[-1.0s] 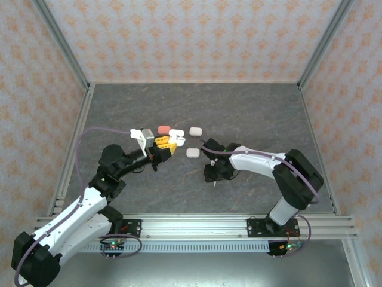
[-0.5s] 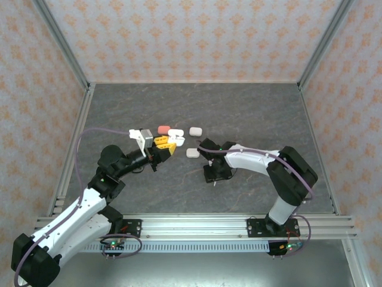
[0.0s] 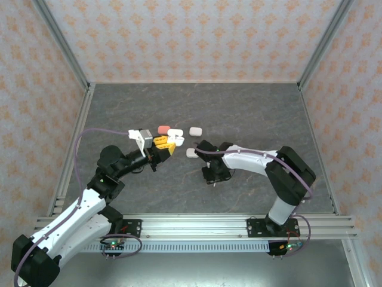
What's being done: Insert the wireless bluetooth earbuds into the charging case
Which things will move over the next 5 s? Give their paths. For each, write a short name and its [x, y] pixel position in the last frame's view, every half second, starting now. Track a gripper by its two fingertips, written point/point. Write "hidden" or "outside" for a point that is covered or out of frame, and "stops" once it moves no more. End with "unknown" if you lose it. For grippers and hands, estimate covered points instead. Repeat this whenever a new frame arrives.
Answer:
white charging case: [175, 138] [175, 136] [175, 134] [175, 133] [175, 133] [175, 133] [175, 132] [175, 132] [175, 132] [182, 135] [183, 135]
white earbud: [214, 184] hidden hidden [178, 132] [178, 132] [177, 132] [178, 132] [178, 132] [179, 130] hidden hidden
robot's left gripper: [172, 140]/[174, 143] [172, 139]/[173, 141] [173, 136]/[174, 139] [173, 136]/[174, 139] [172, 136]/[174, 138] [173, 136]/[174, 138] [172, 136]/[174, 138] [172, 135]/[174, 138] [172, 135]/[173, 137] [179, 138]/[180, 141] [181, 138]/[182, 141]
robot's right gripper: [211, 181]/[216, 180] [207, 149]/[211, 147] [196, 122]/[200, 120] [182, 123]/[186, 121] [181, 126]/[185, 124] [180, 128]/[184, 126] [178, 131]/[184, 128] [177, 131]/[187, 126] [194, 123]/[209, 118] [184, 135]/[192, 128] [183, 136]/[189, 130]

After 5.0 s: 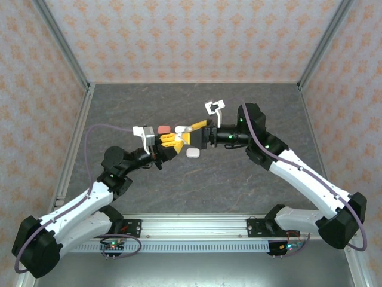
white charging case: [183, 135] [185, 136] [182, 140] [172, 147] [166, 153] [164, 156] stops
robot's left gripper: [181, 138]/[182, 141] [182, 138]/[183, 141] [182, 136]/[184, 139] [166, 139]/[168, 139] [165, 154]/[167, 154] [161, 155]/[166, 155] [153, 154]/[164, 152] [122, 136]/[140, 133] [110, 138]/[132, 136] [114, 138]/[134, 137] [113, 135]/[133, 133]
robot's right gripper: [183, 136]/[189, 130] [186, 136]/[192, 129] [196, 132]/[210, 126] [213, 130]/[233, 130] [212, 132]/[233, 132] [212, 132]/[233, 133] [224, 131]/[245, 133] [264, 138]/[287, 145] [264, 141]/[285, 147] [255, 137]/[275, 140] [259, 129]/[279, 134]

